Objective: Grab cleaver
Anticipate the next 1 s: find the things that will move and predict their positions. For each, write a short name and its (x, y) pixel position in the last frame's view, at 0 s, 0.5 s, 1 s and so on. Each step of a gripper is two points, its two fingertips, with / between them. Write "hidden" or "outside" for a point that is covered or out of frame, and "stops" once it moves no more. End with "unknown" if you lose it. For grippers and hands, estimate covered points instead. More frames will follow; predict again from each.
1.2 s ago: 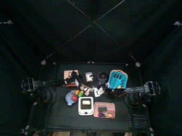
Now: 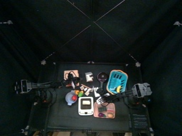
left gripper: (74, 88)/(78, 85) (74, 88)/(78, 86) (74, 89)/(79, 89)

